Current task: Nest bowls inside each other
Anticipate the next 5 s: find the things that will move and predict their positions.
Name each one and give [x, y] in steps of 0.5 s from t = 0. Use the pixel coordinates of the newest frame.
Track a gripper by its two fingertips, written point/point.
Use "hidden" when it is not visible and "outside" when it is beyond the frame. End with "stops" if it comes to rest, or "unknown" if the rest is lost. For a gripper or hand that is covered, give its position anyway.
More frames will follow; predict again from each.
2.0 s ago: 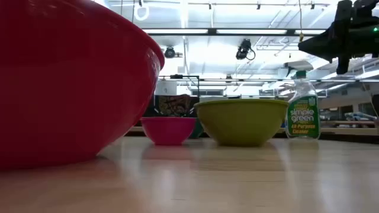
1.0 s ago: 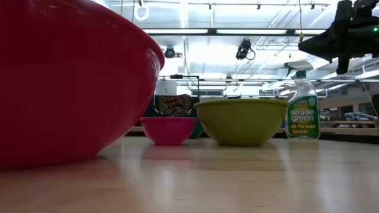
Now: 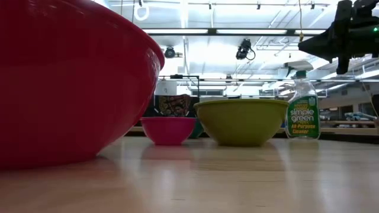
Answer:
robot's left gripper: [92, 32]/[78, 20] [91, 32]/[78, 20] [92, 32]/[78, 20] [92, 32]/[78, 20] [92, 32]/[79, 14] [81, 3]/outside [86, 11]/outside [87, 15]/outside [87, 19]/[70, 2] [84, 31]/[65, 17] [84, 31]/[65, 18]
robot's right gripper: [299, 46]/[300, 47] [299, 46]/[300, 47] [299, 46]/[300, 47] [299, 46]/[300, 47] [310, 6]/[310, 8] [262, 20]/[263, 22] [247, 57]/[248, 57] [264, 98]/[277, 98] [271, 122]/[282, 121] [268, 121]/[270, 121] [268, 99]/[268, 99]

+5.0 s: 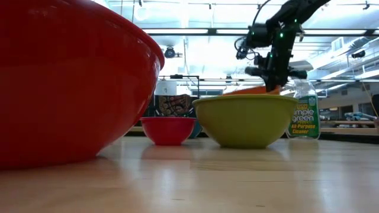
large red bowl: [68, 82] [68, 82] [68, 82] [68, 82] [70, 82] [74, 81] stops
orange bowl: [251, 102] [213, 58] [163, 18] [118, 15] [104, 29] hidden hidden hidden hidden hidden hidden
lime green bowl: [245, 119] [245, 119] [245, 119] [245, 119] [245, 119] [245, 119] [245, 119] [245, 119] [246, 119] [247, 119] [234, 106]
robot's left gripper: [84, 31]/[65, 18] [86, 33]/[69, 21] [85, 17]/[69, 2] outside outside outside outside outside outside stops
robot's right gripper: [268, 99]/[268, 99] [233, 68]/[233, 68] [189, 36]/[189, 36] [133, 34]/[133, 34] [112, 54]/[114, 55] [108, 42]/[117, 50] [192, 69]/[198, 70] [216, 92]/[215, 92] [232, 123]/[227, 120] [234, 121]/[233, 120] [221, 87]/[221, 87]

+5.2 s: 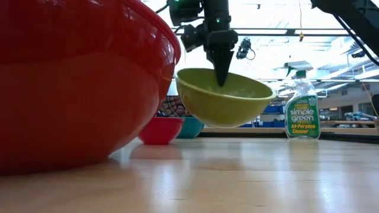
large red bowl: [77, 81] [77, 81] [77, 81] [77, 81] [80, 81] [88, 80] stops
lime green bowl: [224, 97] [190, 45] hidden hidden hidden hidden hidden hidden hidden hidden hidden
robot's right gripper: [222, 84]/[222, 84] [213, 51]/[213, 52] [136, 17]/[136, 18] [123, 27]/[124, 28] [120, 30]/[120, 31] [118, 48]/[123, 55] [124, 16]/[134, 35] [127, 64]/[137, 70] [132, 58]/[143, 66] [165, 86]/[173, 87] [183, 106]/[189, 103]

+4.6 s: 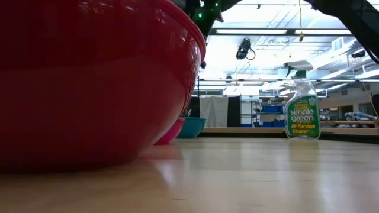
robot's left gripper: [73, 0]/outside [74, 3]/outside [99, 31]/[95, 20] [142, 72]/[145, 70] [167, 88]/[168, 89] [175, 107]/[173, 111] [178, 119]/[175, 128] [175, 125]/[174, 131] [172, 116]/[172, 116] [139, 65]/[139, 65] [80, 32]/[79, 32]
robot's right gripper: [171, 89]/[179, 88] [185, 109]/[191, 106] [196, 105]/[200, 100] [226, 87]/[232, 84] [221, 71]/[229, 71] [216, 65]/[225, 66] [213, 61]/[221, 63] [212, 60]/[220, 62] [212, 60]/[220, 62] [205, 66]/[215, 68] [186, 76]/[197, 78]

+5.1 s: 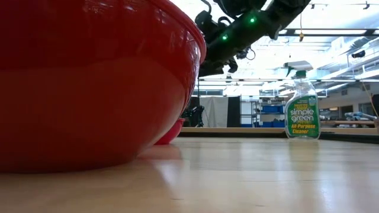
large red bowl: [90, 80] [89, 80] [89, 80] [91, 76] [96, 70] [90, 80] stops
small pink bowl: [157, 130] [157, 130] [157, 130] [157, 130] [162, 130] [160, 130] [160, 130] [160, 130] [168, 130] [169, 128] [179, 105]
robot's left gripper: [69, 41]/[68, 41] [49, 80]/[26, 81] [51, 38]/outside [59, 15]/outside [59, 6]/outside [56, 6]/outside [56, 6]/outside [56, 8]/outside [57, 10]/outside stops
robot's right gripper: [182, 73]/[193, 75] [179, 71]/[190, 74] [169, 82]/[180, 87] [146, 113]/[156, 114] [147, 124]/[157, 124] [144, 114]/[155, 115] [153, 91]/[163, 94] [173, 117]/[182, 117] [173, 134]/[183, 133] [175, 133]/[176, 133] [186, 101]/[186, 101]

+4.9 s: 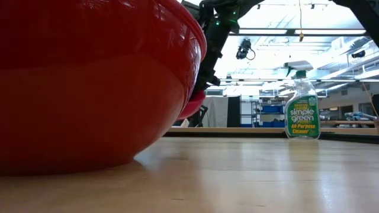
robot's left gripper: [57, 10]/outside [62, 12]/outside [73, 17]/[52, 4] [70, 1]/outside outside outside outside outside [92, 8]/outside [90, 39]/[80, 28] [91, 45]/[81, 35]
robot's right gripper: [183, 104]/[183, 104] [158, 55]/[159, 55] [111, 65]/[112, 65] [118, 64]/[125, 72] [131, 61]/[137, 65] [137, 78]/[140, 71] [169, 26]/[172, 30] [232, 27]/[233, 32] [266, 38]/[267, 43] [275, 55]/[275, 60] [286, 50]/[286, 55]

